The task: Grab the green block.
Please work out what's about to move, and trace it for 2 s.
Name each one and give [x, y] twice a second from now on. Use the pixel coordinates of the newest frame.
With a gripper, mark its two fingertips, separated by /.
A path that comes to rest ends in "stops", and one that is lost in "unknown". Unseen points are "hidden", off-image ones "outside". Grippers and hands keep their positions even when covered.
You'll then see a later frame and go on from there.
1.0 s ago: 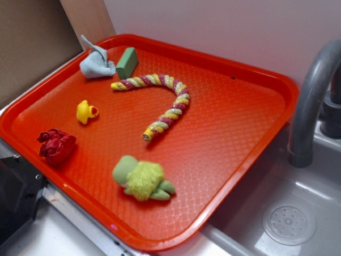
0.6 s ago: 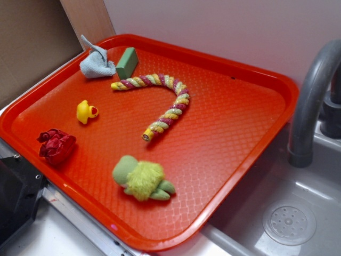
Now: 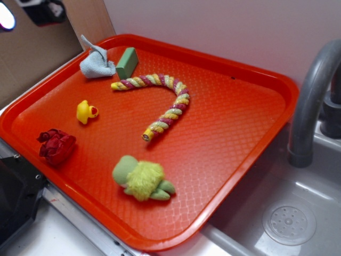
robot's right gripper: [4, 16]/[43, 10] [48, 31]/[87, 23] [82, 44]/[117, 39] [104, 59]/[137, 58] [119, 61]/[143, 61]

